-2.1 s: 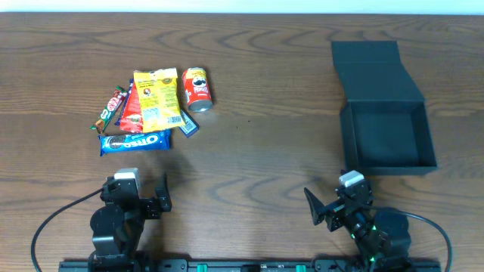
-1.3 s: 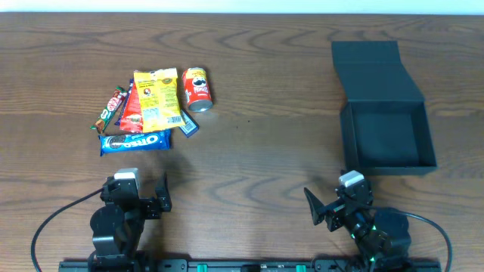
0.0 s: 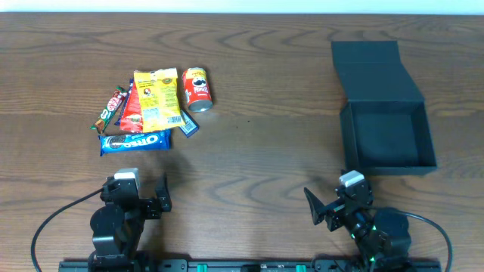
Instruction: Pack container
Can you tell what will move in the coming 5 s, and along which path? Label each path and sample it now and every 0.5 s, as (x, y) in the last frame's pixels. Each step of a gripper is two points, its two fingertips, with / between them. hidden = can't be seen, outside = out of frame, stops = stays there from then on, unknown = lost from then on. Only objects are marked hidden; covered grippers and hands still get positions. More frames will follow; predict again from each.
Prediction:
black box with open lid: (383, 110) (383, 110) (383, 110) (383, 110) (375, 107) (341, 103) (301, 99) (268, 95) (263, 94) stops
robot's right gripper: (306, 190)/(341, 173) (298, 188)/(325, 171) (321, 138)/(355, 132) (331, 115)/(360, 112) (351, 129)/(351, 129) (325, 125)/(325, 125) (275, 123)/(275, 123) (236, 113)/(236, 113) (228, 114)/(228, 114) (203, 110)/(236, 113) (269, 78)/(309, 74)

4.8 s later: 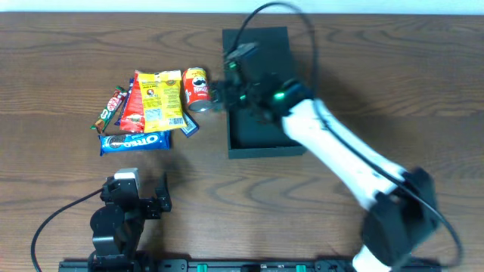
black box with open lid: (264, 94) (264, 94) (264, 94) (256, 93) (250, 94) stops
robot's left gripper: (128, 175)/(165, 175) (128, 175)/(165, 175) (129, 175)/(165, 175) (129, 175)/(165, 175) (128, 175)/(165, 175) (129, 175)/(165, 175) (128, 175)/(165, 175) (163, 177)/(187, 177) (145, 149)/(177, 151) (131, 98)/(167, 96) (135, 92)/(170, 90)
robot's right gripper: (213, 90)/(250, 84) (297, 95)/(332, 95) (301, 115)/(304, 115) (292, 118)/(292, 118) (285, 120)/(285, 120) (268, 114)/(303, 114) (283, 82)/(327, 78) (290, 108)/(334, 100) (283, 98)/(325, 82) (278, 69)/(320, 45) (295, 65)/(337, 45)

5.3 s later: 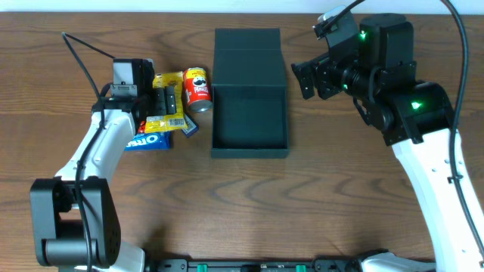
yellow snack bag: (162, 101) (162, 101) (161, 100) (165, 96) (179, 85) (214, 91) (239, 116) (236, 124) stops
robot's left gripper: (137, 98)/(171, 96) (146, 103)/(179, 105) (149, 104)/(172, 104) (155, 95)/(163, 95) (153, 76)/(157, 76) (220, 89)/(227, 90) (234, 112)/(254, 114) (244, 114)/(253, 115) (245, 128)/(246, 128) (245, 131)/(245, 131) (206, 67)/(208, 67)
robot's right gripper: (294, 65)/(336, 45) (294, 65)/(336, 44) (294, 63)/(336, 43) (293, 62)/(336, 41) (309, 55)/(353, 38) (352, 45)/(399, 36) (361, 44)/(409, 37) (358, 48)/(404, 42) (357, 50)/(403, 43) (356, 53)/(402, 47) (356, 54)/(402, 47)

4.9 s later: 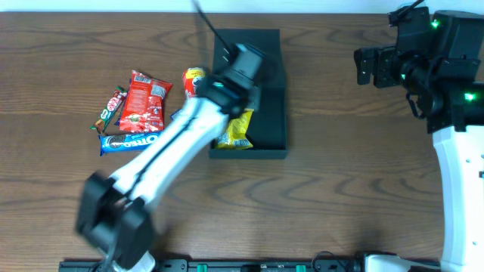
red snack bag: (144, 102) (144, 102) (144, 102) (145, 104) (146, 103) (147, 101) (149, 97) (150, 97) (148, 94) (147, 77) (190, 77)
robot's left gripper: (236, 83)/(236, 83) (130, 80)/(150, 77) (124, 99)/(159, 99) (130, 105)/(162, 106) (131, 104)/(163, 105) (139, 97)/(154, 98) (137, 73)/(148, 73) (137, 88)/(161, 85) (149, 95)/(153, 94) (146, 81)/(151, 81) (195, 71)/(199, 72)
robot's right gripper: (356, 54)/(402, 47) (356, 54)/(402, 47) (356, 54)/(402, 47) (356, 54)/(402, 48) (356, 55)/(401, 49) (356, 55)/(401, 49) (356, 54)/(401, 49) (356, 54)/(401, 49) (356, 55)/(401, 50) (357, 54)/(403, 50) (382, 50)/(429, 53)

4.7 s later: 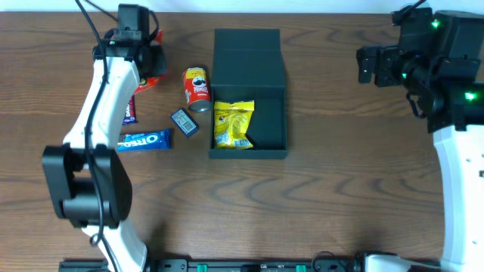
red snack bag: (147, 63) (228, 90) (262, 110) (263, 123) stops
robot's left gripper: (148, 63)/(153, 62) (233, 91)/(238, 92) (258, 116)/(263, 116) (264, 121)/(270, 121) (264, 120)/(269, 121) (265, 130)/(266, 130) (273, 133)/(274, 133) (249, 101)/(250, 101) (238, 124)/(239, 124) (236, 134)/(237, 134) (237, 129)/(237, 129)
robot's right gripper: (360, 53)/(406, 49) (390, 52)/(437, 57) (401, 53)/(447, 60) (399, 58)/(445, 65) (398, 60)/(444, 67) stops

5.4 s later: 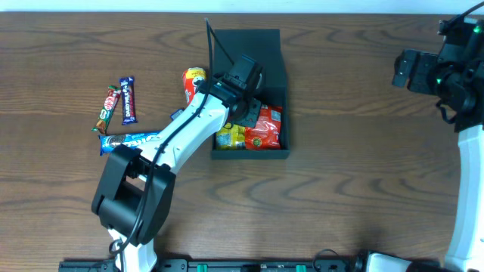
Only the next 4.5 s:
robot's left gripper: (248, 113)/(248, 114) (253, 130)/(253, 130) (260, 132)/(260, 132) (255, 131)/(255, 131) (242, 124)/(243, 124) (244, 127)/(244, 127) (250, 131)/(251, 131) (252, 128)/(252, 128) (214, 58)/(215, 58) (137, 66)/(167, 66)
robot's right gripper: (397, 61)/(443, 69) (398, 60)/(444, 68) (399, 64)/(440, 71) (346, 108)/(346, 108) (298, 123)/(298, 123) (283, 123)/(283, 123) (283, 123)/(283, 123) (283, 123)/(283, 123) (297, 107)/(297, 107) (294, 91)/(324, 91)

